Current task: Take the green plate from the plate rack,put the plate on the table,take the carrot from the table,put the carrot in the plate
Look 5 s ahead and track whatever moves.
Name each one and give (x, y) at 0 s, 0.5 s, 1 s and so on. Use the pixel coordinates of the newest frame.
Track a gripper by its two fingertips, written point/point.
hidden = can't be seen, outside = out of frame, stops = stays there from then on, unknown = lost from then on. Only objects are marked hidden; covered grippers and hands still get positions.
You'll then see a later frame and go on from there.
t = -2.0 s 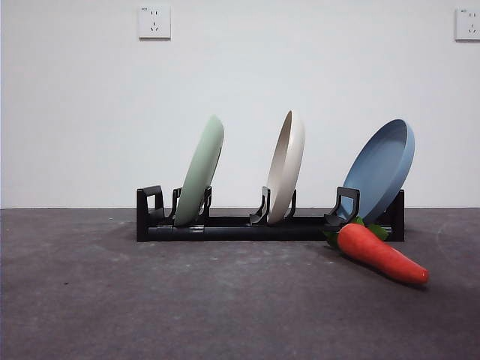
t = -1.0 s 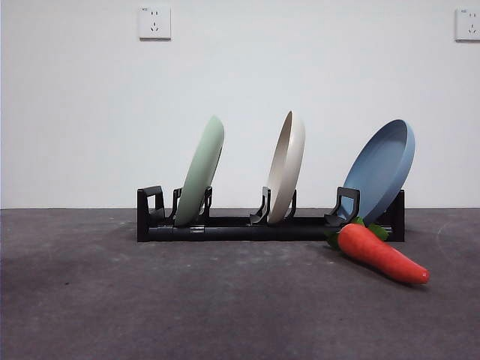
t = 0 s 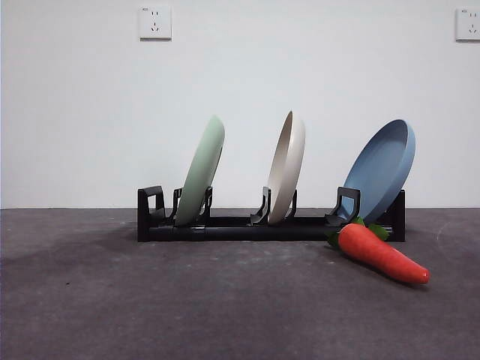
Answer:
green plate: (199, 170) (199, 170) (200, 170) (201, 169) (203, 146) (196, 49) (190, 86) (227, 233) (237, 269) (240, 273) (241, 274)
left gripper: outside (188, 110)/(233, 89) (195, 150)/(234, 138) (213, 138)/(222, 141) (213, 114)/(222, 116) outside (211, 65)/(217, 73) (251, 238)/(251, 255) (259, 281)/(261, 301) outside outside
right gripper: outside outside outside outside outside outside outside outside outside (336, 224)/(402, 228) (343, 245)/(394, 243)

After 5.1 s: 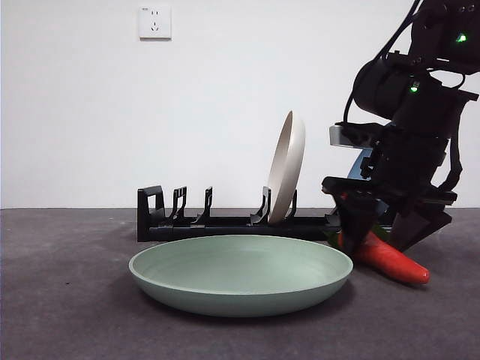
orange carrot with green leaves: (377, 253) (333, 176) (243, 259) (235, 263) (235, 263) (235, 263) (235, 263) (240, 263) (235, 263) stops
right gripper: (347, 256)/(390, 251) (303, 179)/(337, 172) (213, 265)/(254, 250) (210, 180)/(277, 190) (441, 60)/(441, 60) outside outside outside outside outside outside

